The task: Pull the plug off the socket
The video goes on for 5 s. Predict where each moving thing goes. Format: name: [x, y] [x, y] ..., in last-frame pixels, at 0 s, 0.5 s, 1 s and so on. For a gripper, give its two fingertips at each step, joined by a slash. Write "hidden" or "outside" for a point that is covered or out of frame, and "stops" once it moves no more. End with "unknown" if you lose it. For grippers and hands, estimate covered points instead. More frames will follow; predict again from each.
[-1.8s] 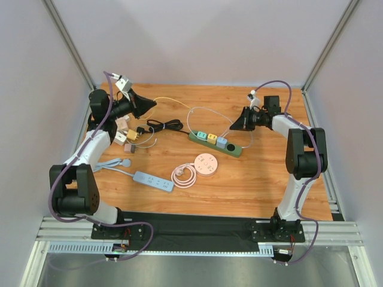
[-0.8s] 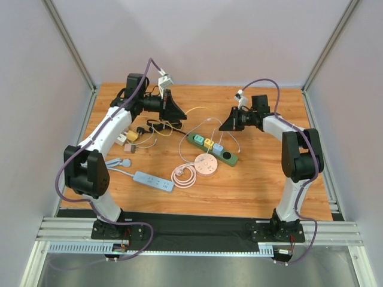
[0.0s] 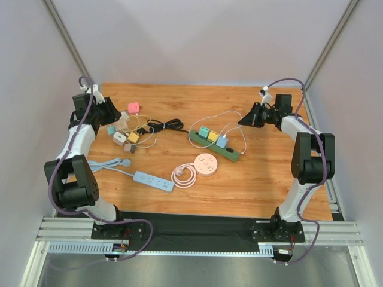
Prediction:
green power strip: [215, 145] [212, 148] [212, 148] [212, 148] [212, 148] [212, 147] [218, 147] [222, 150] [223, 152] [223, 152] [226, 151]
blue charger plug: [222, 142] [218, 148] [218, 148] [218, 148] hidden hidden hidden hidden [230, 150] [230, 150] [232, 148]
teal USB plug: [204, 132] [199, 139] [199, 139] [199, 139] [199, 139] [198, 140] [204, 140] [209, 144] [210, 146] stops
yellow USB plug: [213, 136] [209, 143] [209, 143] [209, 143] [209, 143] [208, 143] [213, 143] [220, 146] [220, 148] [220, 149] [223, 148]
robot's left gripper: [113, 116]/[121, 114] [109, 103]/[127, 102] [143, 115]/[156, 120] [144, 122]/[156, 126] [145, 129]/[157, 134] [151, 133]/[162, 137] [179, 132]/[190, 135] [191, 134]/[200, 146] [204, 136]/[205, 153] [210, 141]/[210, 153] [212, 146]/[211, 151]
robot's right gripper: [239, 122]/[239, 123] [237, 123]/[242, 123] [228, 138]/[231, 128] [224, 153]/[227, 141] [216, 154]/[220, 143] [216, 151]/[218, 147] [222, 150]/[224, 146] [228, 153]/[229, 150] [228, 155]/[229, 151] [228, 155]/[229, 151] [230, 153]/[231, 149]

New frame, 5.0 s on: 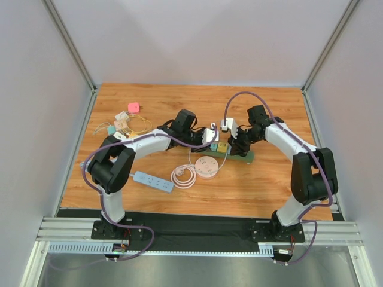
blue charger plug: [232, 148] [233, 145] [236, 143] [239, 140] [241, 137] [241, 130] [239, 107] [222, 89] [202, 101] [198, 109] [197, 113]
robot's left gripper: [212, 146]/[212, 151] [212, 143]/[211, 148] [215, 143]/[215, 149] [217, 143]/[217, 148] [217, 148]/[217, 153] [222, 131]/[225, 146] [200, 109]/[210, 131] [170, 126]/[186, 143] [170, 122]/[186, 141] [186, 107]/[201, 129] [193, 105]/[208, 124]
robot's right gripper: [230, 153]/[231, 149] [230, 151]/[231, 147] [234, 148]/[236, 144] [236, 147]/[237, 143] [236, 142]/[237, 138] [236, 137]/[237, 134] [237, 108]/[239, 103] [217, 91]/[220, 85] [196, 99]/[198, 97] [194, 111]/[196, 110] [193, 115]/[195, 114]

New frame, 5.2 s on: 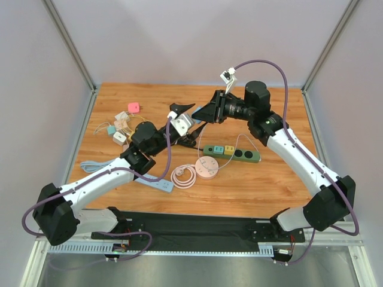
blue charger plug: [197, 114] [198, 112] [179, 112] [143, 75] [107, 50] hidden hidden hidden hidden [139, 131] [139, 130]
robot's left gripper: [196, 104]/[208, 121] [199, 107]/[206, 117] [178, 107]/[187, 115] [147, 68]/[160, 78] [100, 38]/[118, 44] [65, 47]/[83, 48] [64, 68]/[78, 67] [109, 113]/[118, 112] [120, 129]/[129, 127] [110, 123]/[128, 119] [109, 104]/[127, 102]
robot's right gripper: [193, 115]/[195, 114] [191, 115]/[199, 112] [215, 122]/[226, 105] [244, 135]/[257, 124] [251, 129]/[266, 120] stops

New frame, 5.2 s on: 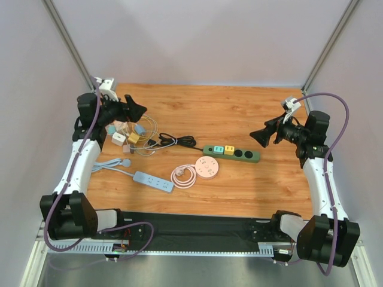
green power strip: [232, 154] [232, 154] [232, 154] [232, 154] [232, 153] [232, 152] [233, 143] [237, 131] [246, 127] [256, 132] [262, 133]
teal USB plug: [219, 149] [219, 149] [219, 149] [219, 149] [219, 149] hidden hidden [224, 131] [232, 127] [239, 133] [225, 127]
yellow USB plug: [229, 150] [229, 150] [229, 150] [229, 150] [229, 150] [230, 148] [230, 140] [233, 128] [241, 123] [250, 130] [255, 131]
robot's left gripper: [131, 106]/[147, 108] [170, 124]/[181, 136] [200, 142]/[203, 161] [218, 137]/[216, 156] [219, 147]/[218, 158] [219, 148]/[219, 154] [218, 139]/[219, 144] [222, 130]/[224, 134] [233, 130]/[236, 135] [242, 135]/[244, 139] [246, 128]/[248, 133]
robot's right gripper: [250, 133]/[264, 123] [250, 135]/[263, 124] [250, 136]/[262, 125] [249, 137]/[261, 125] [249, 137]/[261, 125] [249, 137]/[261, 126] [248, 136]/[259, 131] [251, 127]/[261, 133] [252, 120]/[259, 130] [256, 123]/[258, 127] [266, 124]/[268, 127]

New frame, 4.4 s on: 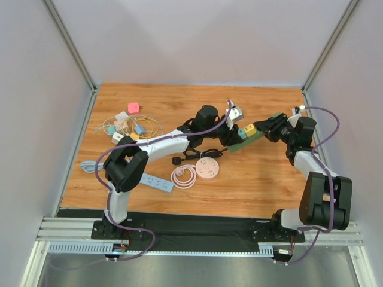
green power strip: [256, 132] [261, 133] [266, 134] stops
teal USB plug: [241, 134] [227, 127] [213, 121] [163, 120] [133, 123] [120, 128] [116, 131] [116, 133] [119, 136] [132, 142] [153, 143]
yellow USB plug: [250, 130] [254, 131] [259, 132] [259, 133] stops
robot's left gripper: [241, 135]/[244, 140] [246, 128]/[249, 133] [214, 122]/[217, 127] [159, 125]/[163, 127] [131, 126]/[136, 125] [121, 134]/[125, 131] [120, 139]/[123, 136] [120, 140]/[123, 137] [119, 142]/[122, 138] [117, 144]/[124, 136] [111, 143]/[124, 131]
robot's right gripper: [255, 123]/[257, 126] [265, 124]/[267, 127] [267, 124]/[269, 127] [267, 125]/[269, 128] stops

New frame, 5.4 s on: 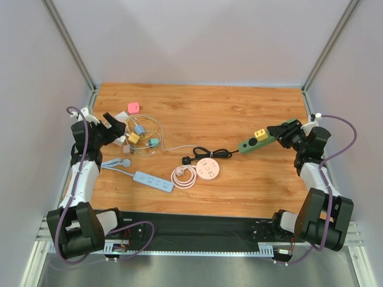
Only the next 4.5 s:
robot's left gripper: [110, 133]/[125, 124] [156, 126]/[171, 131] [193, 131]/[204, 147] [226, 129]/[235, 149] [252, 125]/[259, 146] [263, 127]/[267, 143] [263, 134]/[265, 141] [261, 134]/[264, 139] [256, 135]/[257, 142] [263, 131]/[265, 136]

